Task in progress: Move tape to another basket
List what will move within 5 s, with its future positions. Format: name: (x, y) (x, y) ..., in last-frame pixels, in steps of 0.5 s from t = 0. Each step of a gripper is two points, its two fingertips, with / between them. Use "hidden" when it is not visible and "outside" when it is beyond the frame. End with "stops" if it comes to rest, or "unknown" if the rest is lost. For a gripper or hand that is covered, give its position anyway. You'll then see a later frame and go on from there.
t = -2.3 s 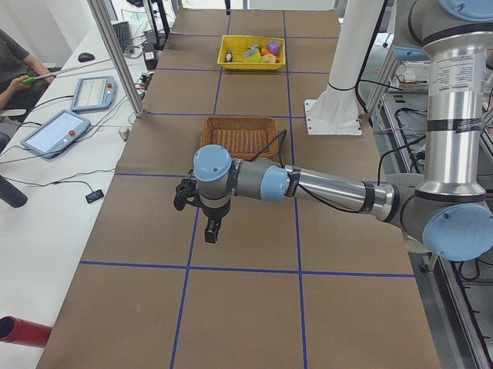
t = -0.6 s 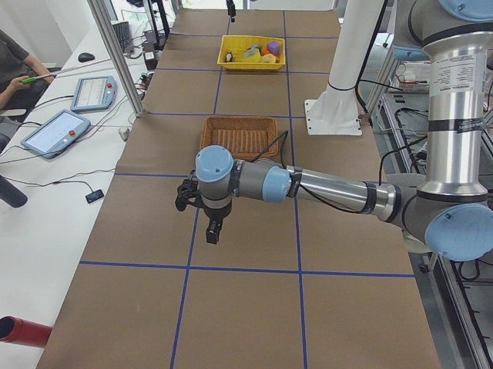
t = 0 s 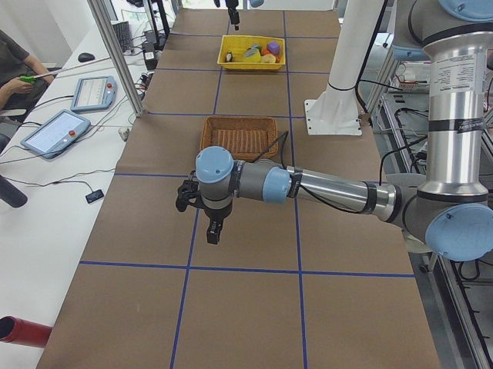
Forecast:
yellow tape roll: (252, 56) (252, 56) (252, 56) (252, 56) (252, 56) (252, 56) (249, 54) (244, 51) (239, 45) (240, 33) (242, 18)
robot's left gripper: (216, 239)/(223, 214) (216, 239)/(223, 213) (216, 239)/(223, 213) (216, 238)/(224, 213) (216, 239)/(224, 213) (216, 239)/(224, 213) (216, 239)/(224, 213) (216, 229)/(224, 204) (209, 195)/(217, 169) (206, 171)/(213, 146) (211, 156)/(216, 132)
robot's right gripper: (238, 31)/(234, 25) (241, 42)/(235, 38) (243, 50)/(236, 47) (246, 54)/(239, 51) (247, 56)/(243, 55) (248, 57)/(245, 55) (250, 57)/(249, 57) (247, 52)/(246, 52) (236, 48)/(236, 48) (240, 40)/(239, 41) (248, 25)/(247, 28)

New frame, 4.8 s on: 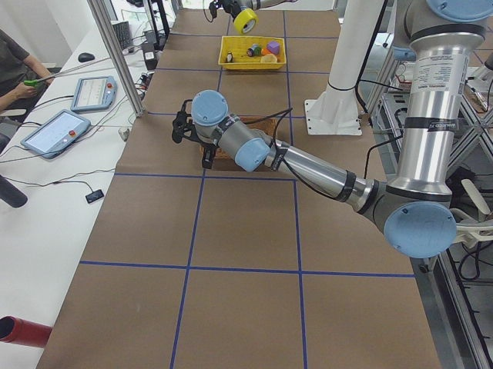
yellow tape roll: (245, 20) (238, 16) (230, 11) (223, 7) (218, 11) (215, 16) (214, 23) (216, 27) (218, 30) stops
robot's left gripper: (209, 163)/(215, 138) (212, 137)/(216, 112) (215, 111)/(217, 87) (217, 89)/(217, 66) (216, 74)/(212, 51) (215, 56)/(207, 32) (216, 46)/(207, 23) (218, 39)/(209, 16) (219, 36)/(210, 13) (220, 34)/(212, 14) (219, 32)/(213, 17)
robot's right gripper: (246, 30)/(246, 32) (247, 17)/(247, 21) (236, 11)/(236, 15) (225, 14)/(225, 19) (220, 23)/(220, 28) (215, 32)/(216, 36) (215, 37)/(216, 42) (218, 44)/(218, 49) (223, 49)/(224, 53) stops

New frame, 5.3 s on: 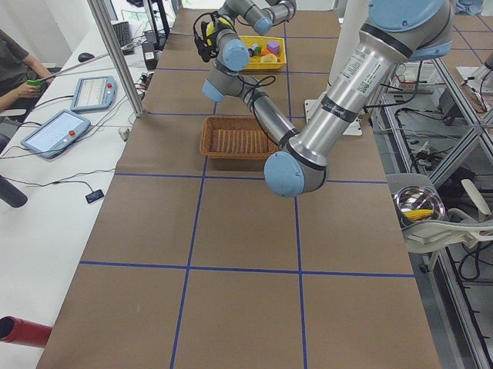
yellow tape roll: (220, 32) (221, 35) (222, 38) (221, 59) (220, 88) (220, 114) (229, 117) (240, 118) (241, 124) (240, 132) (240, 136)
robot's left gripper: (218, 27)/(215, 21) (218, 27)/(216, 21) (219, 32)/(217, 27) (218, 53)/(216, 47) (215, 80)/(213, 74) (217, 104)/(216, 99) (225, 112)/(224, 107) (235, 112)/(233, 108) (241, 122)/(240, 118) (238, 128)/(236, 125) (237, 133)/(236, 130)
robot's right gripper: (222, 46)/(224, 57) (220, 38)/(223, 59) (224, 36)/(227, 57) (225, 28)/(226, 47) (222, 26)/(222, 42) (222, 29)/(221, 42) (221, 36)/(223, 45) (220, 40)/(224, 48) stops

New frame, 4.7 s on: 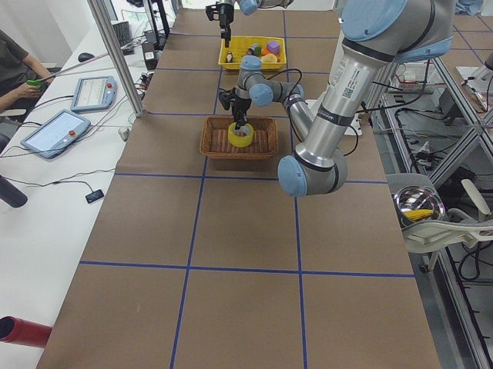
robot's left gripper: (237, 130)/(236, 127) (237, 133)/(236, 130) (238, 134)/(236, 131) (240, 136)/(234, 124) (240, 130)/(234, 117) (233, 121)/(228, 106) (213, 121)/(210, 105) (196, 139)/(199, 123) (181, 173)/(190, 157) (178, 217)/(191, 197) (197, 241)/(206, 217)
robot's right gripper: (223, 40)/(227, 49) (220, 37)/(227, 47) (216, 32)/(226, 43) (218, 28)/(227, 39) (224, 27)/(229, 36) (227, 26)/(228, 33) (224, 24)/(225, 26) (221, 23)/(220, 21) (221, 23)/(219, 18) (229, 17)/(226, 11) (232, 11)/(230, 5)

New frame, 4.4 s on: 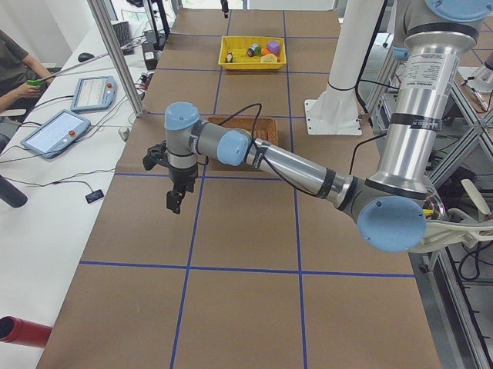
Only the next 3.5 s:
robot's left gripper: (176, 209)/(189, 190) (194, 238)/(204, 215) (199, 243)/(208, 220) (202, 234)/(209, 209) (200, 231)/(208, 207) (204, 241)/(213, 217) (206, 244)/(215, 220) (207, 249)/(216, 224)
robot's right gripper: (227, 19)/(224, 12) (232, 12)/(230, 5) (231, 10)/(229, 3) (230, 9)/(228, 3) (230, 9)/(228, 3) (232, 11)/(230, 5) (234, 11)/(232, 6) (236, 11)/(234, 7)

